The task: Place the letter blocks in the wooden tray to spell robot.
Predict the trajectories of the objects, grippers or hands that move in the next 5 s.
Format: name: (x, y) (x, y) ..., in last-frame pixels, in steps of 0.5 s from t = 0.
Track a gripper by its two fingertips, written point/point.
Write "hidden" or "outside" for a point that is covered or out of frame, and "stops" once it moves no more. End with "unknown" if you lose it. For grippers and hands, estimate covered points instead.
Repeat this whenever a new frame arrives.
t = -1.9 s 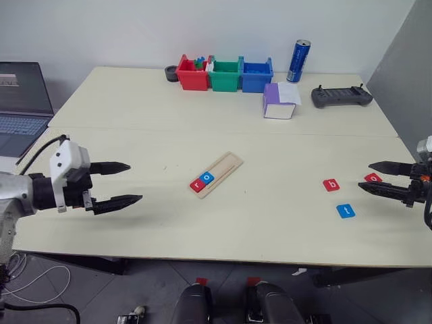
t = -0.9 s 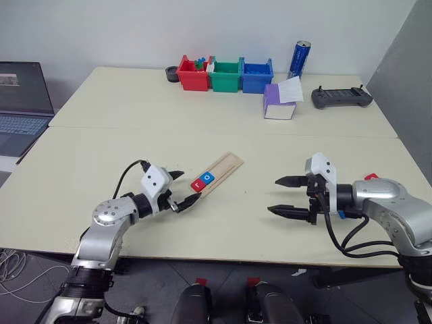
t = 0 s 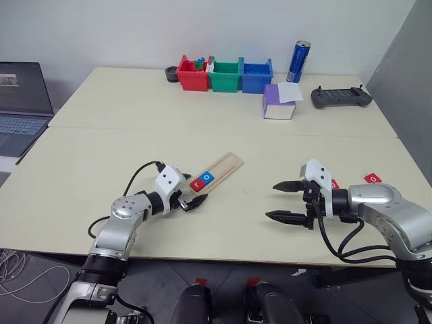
wooden tray: (216, 175) (222, 181) (230, 189) (243, 199) (255, 209) (258, 210) (257, 209) stops
red letter r block: (197, 185) (202, 190) (208, 196) (218, 203) (228, 207) (231, 206) (230, 206) stops
blue letter o block: (207, 178) (212, 183) (220, 191) (231, 199) (241, 206) (244, 207) (244, 206) stops
red letter b block: (331, 185) (332, 186) (333, 186) (333, 187) (332, 186) (332, 186) (331, 186) (330, 185) (328, 184) (321, 190) (308, 204)
left gripper: (192, 176)/(208, 194) (198, 180)/(212, 200) (206, 186)/(217, 207) (218, 193)/(225, 216) (230, 196)/(232, 222) (234, 195)/(233, 222) (228, 190)/(229, 219) (206, 184)/(206, 215) (186, 182)/(186, 216) (181, 182)/(182, 214) (178, 176)/(179, 208)
right gripper: (273, 187)/(265, 214) (284, 192)/(277, 219) (299, 198)/(292, 226) (313, 206)/(307, 235) (317, 208)/(309, 236) (317, 205)/(308, 234) (333, 182)/(317, 203) (343, 173)/(320, 184) (338, 180)/(319, 185) (328, 189)/(314, 191) (316, 203)/(302, 206)

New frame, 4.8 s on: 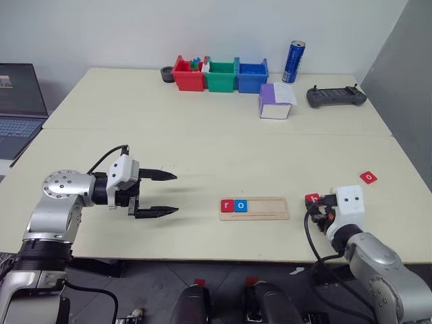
red letter b block: (313, 199) (302, 211) (300, 211) (303, 213) (302, 211) (300, 211) (286, 203) (254, 205) (257, 206) (255, 205) (253, 206)
left gripper: (178, 178)/(179, 209) (178, 174)/(179, 206) (177, 174)/(178, 206) (165, 180)/(168, 213) (161, 180)/(164, 213) (160, 177)/(165, 210) (165, 176)/(169, 210) (172, 182)/(175, 215) stops
right gripper: (320, 200)/(306, 202) (310, 207)/(296, 212) (333, 186)/(330, 214) (304, 193)/(313, 222) (292, 202)/(304, 231) (297, 204)/(302, 219) (284, 196)/(287, 211) (254, 198)/(253, 213) (258, 198)/(256, 213) (255, 197)/(254, 213) (252, 196)/(252, 219)

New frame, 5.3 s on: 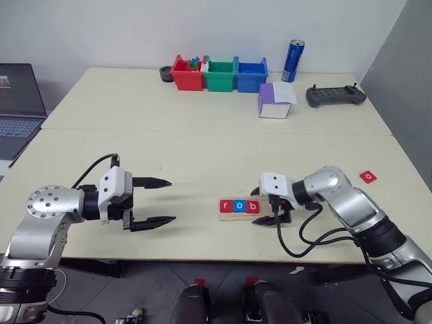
right gripper: (250, 194)/(252, 222) (260, 191)/(258, 216) (257, 207)/(255, 214) (254, 212)/(252, 215) (252, 211)/(251, 214) (257, 213)/(256, 216) (256, 217)/(254, 220) (291, 179)/(290, 182) (352, 172)/(338, 175) (375, 172)/(354, 176) (375, 176)/(359, 178)

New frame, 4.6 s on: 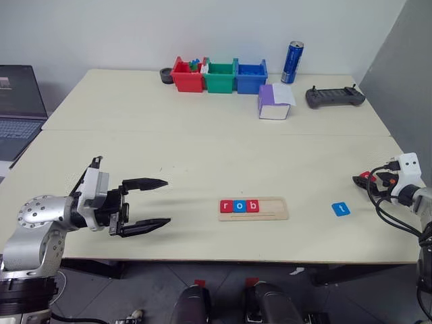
red letter o block: (367, 177) (367, 176) (333, 181) (310, 199) (306, 202) (308, 203) (304, 199) (294, 192) (268, 211) (267, 205) (264, 204)
left gripper: (168, 183)/(171, 219) (168, 176)/(172, 211) (176, 175)/(178, 210) (179, 178)/(179, 212) (178, 178)/(178, 212) (175, 176)/(176, 212) (171, 178)/(173, 214) (171, 177)/(173, 213) (171, 177)/(175, 213) (171, 179)/(175, 215) (170, 180)/(175, 215)
right gripper: (375, 173)/(352, 178) (375, 176)/(361, 178) (341, 182)/(326, 184) (317, 198)/(303, 202) (320, 179)/(309, 200) (308, 183)/(313, 209) (307, 193)/(308, 206) (296, 186)/(300, 200) (271, 203)/(273, 218) (270, 197)/(272, 211) (267, 196)/(269, 211)

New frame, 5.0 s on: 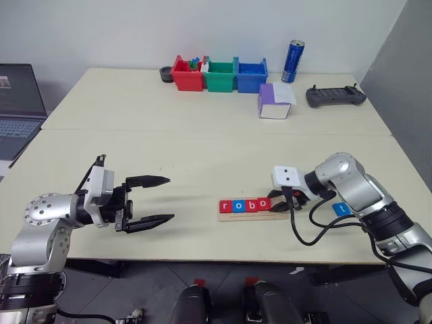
blue letter t block: (341, 209) (341, 209) (341, 209) (341, 209) (333, 203) (319, 194) (308, 194) (306, 194) (304, 194) (305, 194) (279, 195)
right gripper: (267, 196)/(269, 211) (267, 197)/(269, 212) (303, 188)/(295, 200) (340, 178)/(321, 187) (349, 180)/(327, 185) (330, 183)/(313, 187) (315, 190)/(301, 194) (329, 151)/(308, 165) (308, 181)/(311, 203) (303, 188)/(305, 201) (277, 188)/(280, 204)

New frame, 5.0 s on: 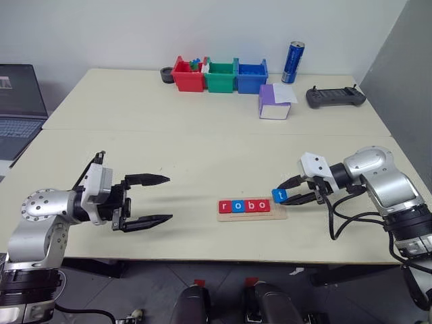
blue letter t block: (279, 195) (279, 205) (277, 205) stops
right gripper: (277, 188)/(280, 204) (277, 197)/(279, 212) (274, 198)/(277, 213) (272, 197)/(275, 211) (270, 195)/(273, 209) (271, 195)/(274, 210) (272, 195)/(274, 209) (271, 196)/(274, 210) (272, 197)/(275, 212) (274, 195)/(278, 218) (281, 196)/(286, 221)

